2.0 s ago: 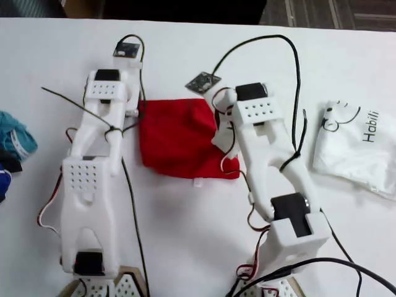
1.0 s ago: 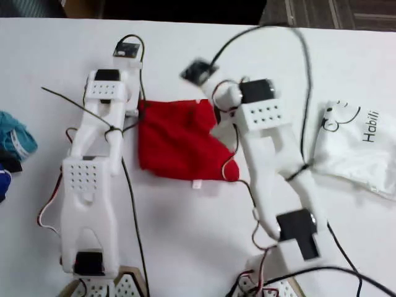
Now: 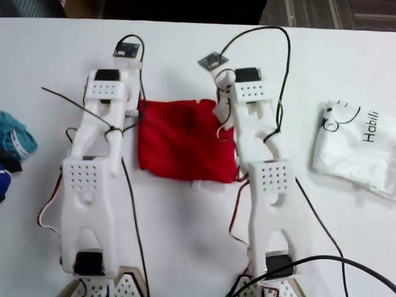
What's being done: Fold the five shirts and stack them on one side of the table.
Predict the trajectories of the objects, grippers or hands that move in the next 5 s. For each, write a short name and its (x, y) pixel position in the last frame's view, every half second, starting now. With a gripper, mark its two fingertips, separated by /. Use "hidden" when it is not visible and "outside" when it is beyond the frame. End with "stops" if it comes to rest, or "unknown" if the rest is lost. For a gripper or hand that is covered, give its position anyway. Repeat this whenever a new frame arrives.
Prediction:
red shirt: (187, 140) (187, 140) (187, 139) (185, 132) (185, 131) (185, 132) (185, 133) (184, 136) stops
left gripper: (139, 115)/(142, 115) (139, 115)/(142, 115) (139, 115)/(142, 115) (139, 115)/(142, 115) (138, 116)/(142, 116) (138, 121)/(143, 121) (147, 137)/(151, 137) (142, 138)/(147, 138) (119, 122)/(125, 122) (103, 120)/(110, 120) (103, 119)/(109, 119)
right gripper: (218, 119)/(218, 105) (214, 116)/(215, 106) (212, 110)/(213, 105) (210, 97)/(212, 92) (209, 99)/(211, 94) (211, 101)/(214, 93) (219, 100)/(221, 91) (232, 99)/(233, 89) (219, 107)/(219, 94) (205, 122)/(200, 103) (199, 130)/(192, 109)

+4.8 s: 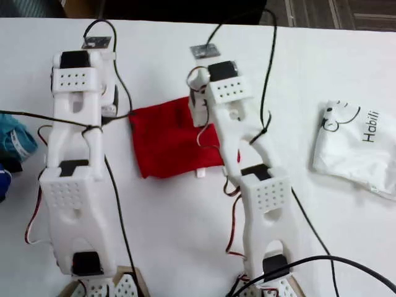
red shirt: (183, 136) (183, 138) (183, 139) (207, 135) (231, 130) (273, 130) (320, 129) (349, 129) (357, 139) (357, 147) (357, 147)
left gripper: (103, 119)/(110, 119) (102, 119)/(109, 119) (102, 118)/(108, 118) (100, 115)/(106, 115) (98, 111)/(105, 111) (92, 110)/(98, 110) (90, 115)/(96, 115) (90, 118)/(97, 118) (90, 118)/(97, 118) (90, 118)/(97, 118) outside
right gripper: (199, 126)/(192, 105) (199, 137)/(192, 114) (200, 139)/(194, 126) (223, 128)/(219, 117) (246, 117)/(244, 109) (293, 116)/(291, 109) (341, 119)/(341, 112) (375, 123)/(376, 116) (385, 139)/(387, 130) outside outside

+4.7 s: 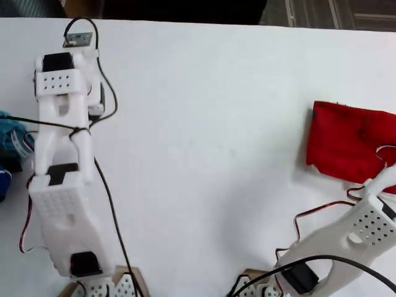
dark blue shirt: (2, 181) (2, 181) (2, 181) (2, 181) (2, 181) (1, 180) (50, 153) (121, 116) (132, 119) (131, 119) (129, 119)
left gripper: (90, 118)/(97, 118) outside outside outside outside outside outside (124, 103)/(131, 104) (110, 114)/(130, 111) (78, 132)/(92, 128) (73, 128)/(80, 126)
right gripper: outside outside outside (335, 101)/(338, 90) (282, 107)/(284, 96) (230, 113)/(229, 102) (227, 107)/(226, 95) (253, 93)/(253, 82) (252, 93)/(252, 82) (213, 108)/(210, 96) (173, 125)/(169, 116)

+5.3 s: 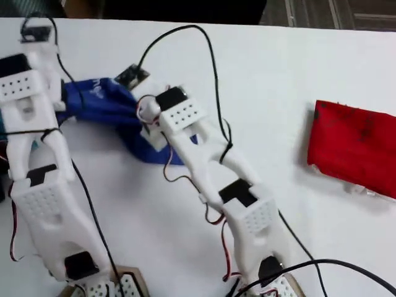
dark blue shirt: (126, 118) (124, 119) (125, 136) (125, 153) (126, 160) stops
left gripper: (59, 114)/(65, 113) (50, 100)/(56, 98) (60, 116)/(66, 115) (70, 133)/(76, 132) (72, 141)/(78, 140) (68, 142)/(75, 141) (67, 142)/(74, 142) (67, 142)/(74, 142) (67, 142)/(74, 141) stops
right gripper: (149, 132)/(145, 126) (170, 118)/(166, 113) (179, 137)/(176, 131) (188, 156)/(185, 150) (193, 174)/(190, 163) (197, 191)/(193, 173) (210, 188)/(207, 173) (211, 193)/(207, 174) (211, 188)/(208, 171) (213, 180)/(210, 167) (213, 174)/(211, 165)

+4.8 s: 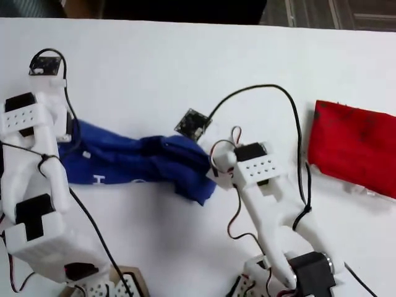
left gripper: (66, 140)/(73, 140) (65, 138)/(72, 138) (65, 138)/(73, 137) (69, 141)/(77, 140) (72, 143)/(80, 141) (72, 142)/(80, 140) (72, 140)/(80, 138) (73, 136)/(80, 135) (73, 132)/(81, 131) (74, 129)/(82, 127) (73, 125)/(85, 122)
right gripper: (213, 175)/(211, 165) (213, 172)/(211, 164) (216, 169)/(214, 162) (221, 167)/(220, 161) stops

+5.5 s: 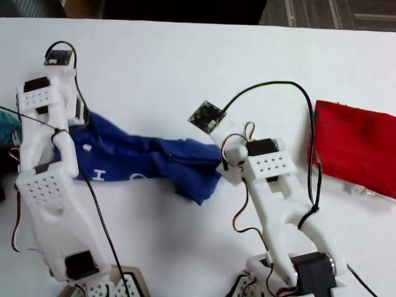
dark blue shirt: (132, 157) (134, 152) (137, 146) (141, 149) (146, 157) (150, 161) (150, 161) (149, 161) stops
left gripper: (76, 126)/(83, 125) (74, 114)/(80, 113) (71, 103)/(77, 101) (71, 109)/(79, 107) (73, 127)/(83, 125) (73, 135)/(86, 133) (71, 130)/(87, 127) (68, 128)/(81, 126) (68, 124)/(75, 123) (66, 123)/(72, 123) (66, 123)/(72, 123)
right gripper: (222, 168)/(220, 161) (220, 161)/(218, 155) (219, 154)/(217, 148) (224, 151)/(221, 139) (233, 149)/(229, 129) (239, 149)/(233, 126) (239, 151)/(233, 130) (231, 156)/(226, 137) (221, 163)/(218, 144) (205, 170)/(201, 152) (197, 155)/(191, 139)

